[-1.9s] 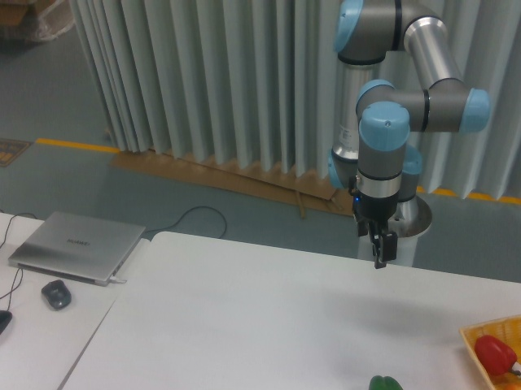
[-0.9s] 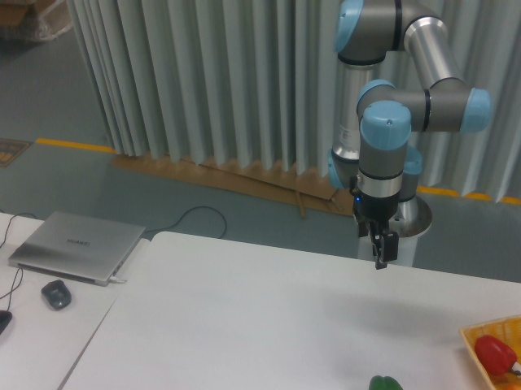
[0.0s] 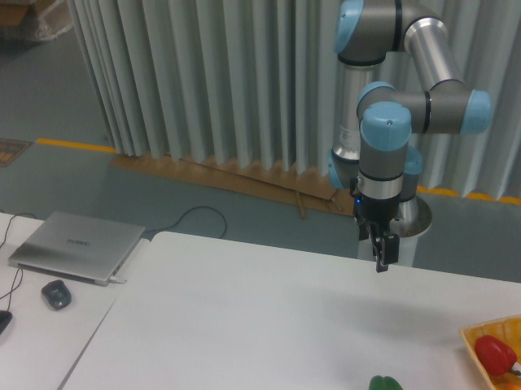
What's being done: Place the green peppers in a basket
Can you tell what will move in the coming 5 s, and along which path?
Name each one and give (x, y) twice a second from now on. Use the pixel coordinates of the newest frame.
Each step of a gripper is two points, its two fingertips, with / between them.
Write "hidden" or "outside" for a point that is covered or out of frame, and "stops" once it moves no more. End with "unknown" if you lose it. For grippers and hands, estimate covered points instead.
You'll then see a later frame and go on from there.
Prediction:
robot gripper: (382, 271)/(364, 240) (391, 286)/(370, 254) (400, 301)/(377, 269) (413, 317)/(384, 285) (441, 329)/(397, 307) (459, 348)/(406, 335) (449, 376)/(398, 367) (439, 388)/(388, 384) (434, 388)/(383, 388) (427, 388)/(376, 388) outside

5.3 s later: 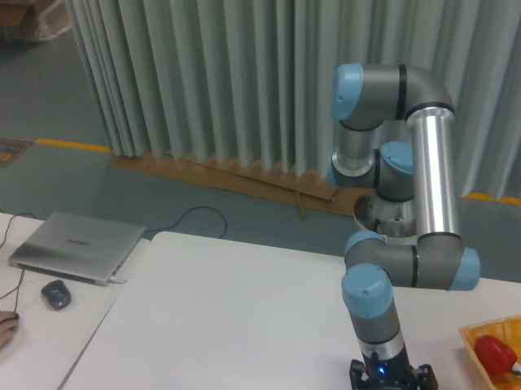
green bell pepper: hidden hidden (396, 388) hidden hidden hidden hidden (450, 384) (483, 371) (508, 360) (518, 361)
robot gripper: outside outside outside outside outside outside outside (473, 387)/(427, 385) (503, 376)/(461, 367) (519, 365)/(489, 354) (519, 365)/(505, 356)

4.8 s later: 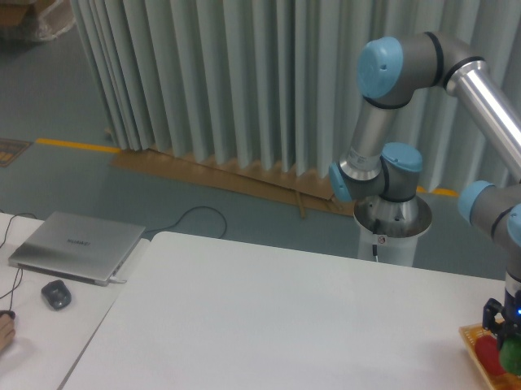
green bell pepper: (518, 356) (519, 367) stops
robot gripper: (519, 360)/(501, 350) (519, 370)/(510, 363) (519, 374)/(514, 365) (519, 369)/(503, 353) (505, 365)/(465, 333) (460, 334)/(427, 299) (408, 293)/(383, 261) (393, 288)/(370, 256) (377, 283)/(357, 251) (371, 277)/(354, 245) (376, 272)/(363, 239)

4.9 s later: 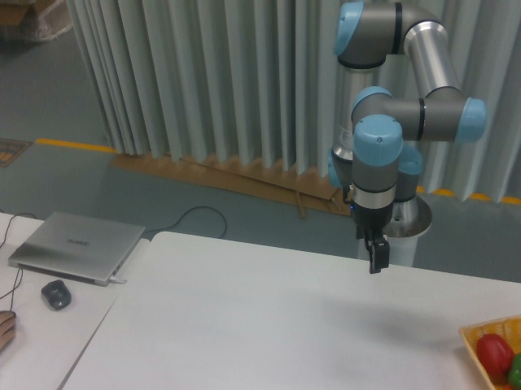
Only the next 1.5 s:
robot gripper: (375, 272)/(361, 239) (377, 275)/(365, 241) (372, 282)/(357, 248) (373, 284)/(356, 250)

